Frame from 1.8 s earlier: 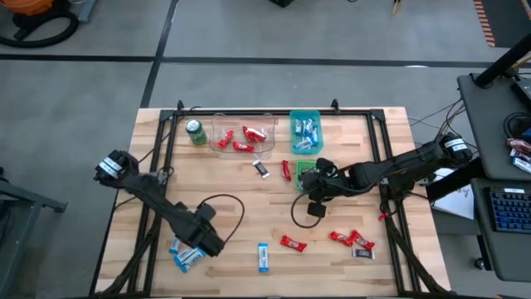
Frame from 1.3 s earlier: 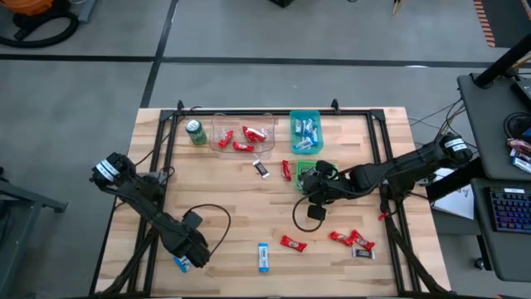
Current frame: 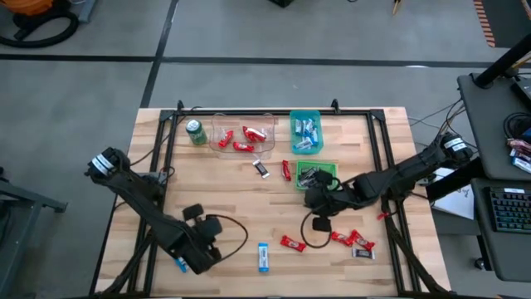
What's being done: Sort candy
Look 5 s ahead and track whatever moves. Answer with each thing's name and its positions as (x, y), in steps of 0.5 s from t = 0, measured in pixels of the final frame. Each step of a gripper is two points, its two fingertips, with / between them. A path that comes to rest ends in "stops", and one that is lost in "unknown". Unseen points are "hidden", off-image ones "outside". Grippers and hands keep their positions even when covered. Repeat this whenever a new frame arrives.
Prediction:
blue candy bar: hidden (247, 239) (268, 230) (269, 230) (270, 230) (271, 229) (275, 232) (283, 193) (292, 156) (298, 135) (296, 135)
robot's left gripper: (215, 231)/(215, 231) (249, 240)/(249, 240) (268, 232)/(268, 232) (268, 239)/(268, 240) (269, 233)/(269, 234) (271, 231)/(271, 231) (275, 233)/(274, 233) (270, 219)/(268, 227) (251, 192)/(252, 202) stops
robot's right gripper: (304, 204)/(305, 199) (288, 219)/(288, 214) (275, 231)/(274, 225) (273, 214)/(273, 209) (274, 214)/(274, 211) (271, 235)/(269, 220) (272, 239)/(269, 231) (270, 225)/(270, 224) (298, 143)/(299, 142) (307, 130)/(307, 130) (296, 132)/(297, 131)

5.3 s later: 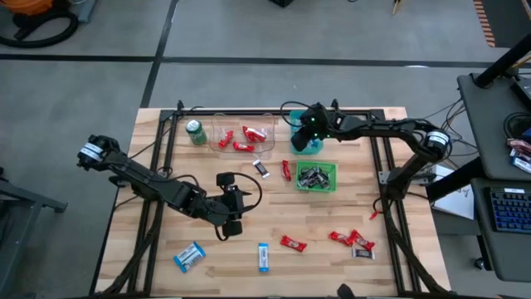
black and silver candy bar: (261, 169) (261, 169) (261, 169) (261, 169) hidden hidden hidden hidden (304, 177) stops
robot's left gripper: (251, 195)/(253, 204) (252, 199)/(253, 208) (242, 198)/(243, 208) (234, 200)/(234, 210) (234, 200)/(234, 209) (238, 204)/(239, 214) (239, 209)/(239, 218) (239, 209)/(239, 218) (241, 207)/(241, 217) stops
robot's right gripper: (295, 131)/(299, 128) (288, 138)/(293, 133) (277, 165)/(281, 160) (260, 175)/(265, 169) (259, 174)/(265, 167) (261, 176)/(263, 172) (262, 179)/(262, 179) (278, 189)/(278, 189) (314, 178)/(314, 178) (311, 172)/(312, 170) (308, 172)/(309, 166)

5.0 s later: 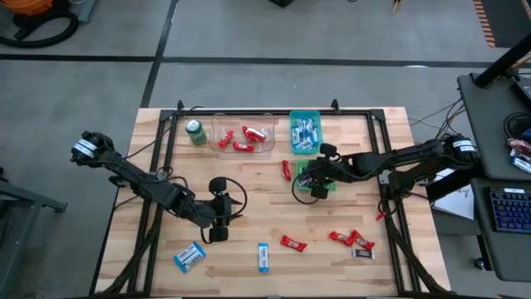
red candy bar: (293, 243) (293, 243) (293, 244) (293, 246) (294, 248) (290, 243) (275, 218) (269, 209) (267, 208) (265, 205) (265, 197)
robot's left gripper: (242, 205)/(242, 214) (242, 205)/(243, 214) (245, 203)/(246, 212) (247, 203)/(247, 213) (247, 203)/(248, 213) (249, 204)/(250, 214) (253, 210)/(253, 220) (259, 207)/(260, 217) (260, 199)/(262, 209) (261, 204)/(262, 211) (260, 196)/(260, 197)
robot's right gripper: (308, 172)/(309, 166) (299, 192)/(300, 188) (303, 224)/(303, 220) (298, 247)/(298, 242) (295, 250)/(296, 238) (293, 245)/(293, 240) (279, 214)/(279, 212) (267, 207)/(267, 206) (266, 210)/(266, 209) (266, 211)/(266, 209) (269, 201)/(271, 196)

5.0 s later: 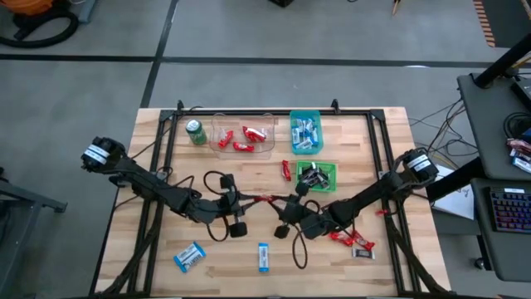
red candy bar: (265, 199) (256, 177) (245, 157) (236, 140) (238, 145) stops
red candy bar: (341, 238) (341, 238) (341, 238) (341, 238) (341, 238) (341, 238) (341, 238) (341, 238) hidden hidden (290, 216)
robot's left gripper: (260, 198)/(260, 198) (252, 158)/(252, 158) (237, 139)/(237, 139) (234, 136)/(237, 138) (241, 145)/(245, 150) (249, 175)/(251, 182) (251, 176)/(253, 182) (251, 176)/(253, 182) (251, 176)/(253, 182) (252, 178)/(254, 185) (257, 190)/(258, 197)
robot's right gripper: (269, 201)/(271, 196) (274, 195)/(277, 191) (276, 195)/(279, 191) (276, 194)/(279, 190) (274, 212)/(275, 207) (309, 235)/(311, 231) (327, 237)/(329, 233) (338, 234)/(340, 230) (343, 242)/(345, 238) (335, 239)/(335, 239) (312, 229)/(312, 229)

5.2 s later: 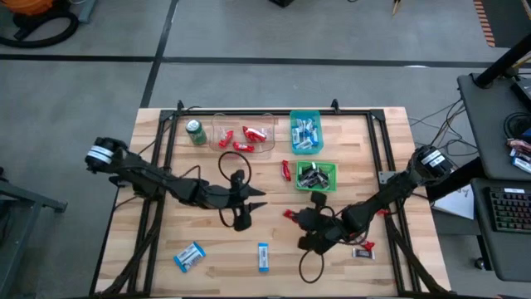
red candy bar: (290, 216) (279, 206) (276, 203) (277, 202) (277, 200) (276, 194) (254, 154) (244, 136) stops
robot's left gripper: (265, 195)/(266, 203) (273, 205)/(273, 213) (275, 200)/(275, 207) (276, 199)/(276, 200) (276, 198)/(276, 198) (275, 193)/(275, 193) (260, 157)/(260, 157) (238, 132)/(239, 133) (240, 139)/(242, 141) (255, 176)/(256, 179) (260, 186)/(261, 189)
robot's right gripper: (294, 216)/(294, 216) (279, 202)/(279, 202) (279, 203)/(279, 203) (279, 203)/(279, 203) (279, 203)/(279, 203) (279, 204)/(281, 199) (279, 204)/(284, 194) (280, 204)/(284, 195) (280, 207)/(284, 197) (308, 213)/(313, 206) (348, 240)/(353, 232)

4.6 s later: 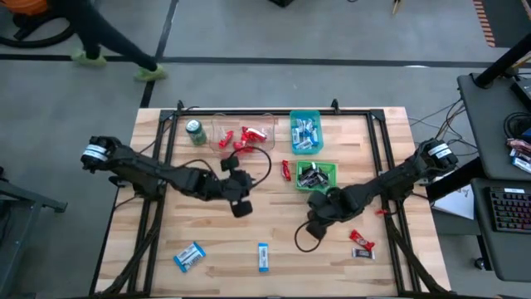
black and silver candy bar: (363, 253) (363, 253) (363, 253) hidden hidden hidden (305, 197) (306, 187) (307, 173) stops
robot's left gripper: (256, 180)/(256, 183) (261, 187)/(261, 190) (261, 191)/(262, 194) (263, 192)/(263, 195) (265, 192)/(265, 195) (265, 200)/(266, 203) (266, 215)/(266, 218) (258, 214)/(258, 217) stops
robot's right gripper: (315, 219)/(320, 212) (355, 241)/(361, 233) (357, 242)/(362, 234) (367, 269)/(369, 261) (359, 260)/(360, 252) (351, 251)/(351, 251) (311, 212)/(311, 212) (312, 175)/(312, 175) (313, 178)/(314, 177) (313, 179)/(314, 178) (309, 182)/(315, 173)

